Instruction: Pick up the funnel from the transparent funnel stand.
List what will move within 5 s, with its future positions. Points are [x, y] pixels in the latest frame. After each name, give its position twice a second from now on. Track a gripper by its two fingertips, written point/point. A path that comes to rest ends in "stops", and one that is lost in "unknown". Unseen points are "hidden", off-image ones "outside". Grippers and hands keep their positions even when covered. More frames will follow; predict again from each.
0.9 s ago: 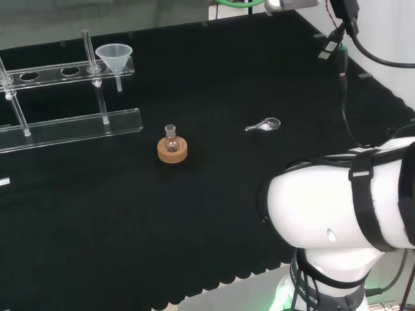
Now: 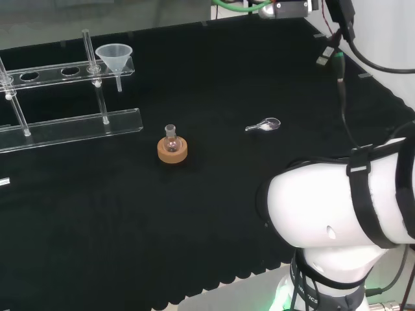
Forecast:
robot gripper: outside outside outside outside outside [89, 27]/[96, 21] [87, 34]/[95, 28] [92, 38]/[99, 32] [87, 47]/[95, 40] [87, 51]/[95, 44] [88, 55]/[97, 47]

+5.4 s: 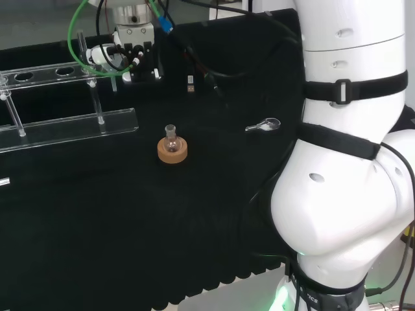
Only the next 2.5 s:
translucent plastic funnel: [109, 60] [106, 59] [108, 54] [110, 31] [113, 3] hidden
robot gripper: [89, 58]/[98, 49] [88, 60]/[97, 51] [92, 60]/[101, 50] [94, 41]/[103, 31] [97, 13]/[106, 5] outside

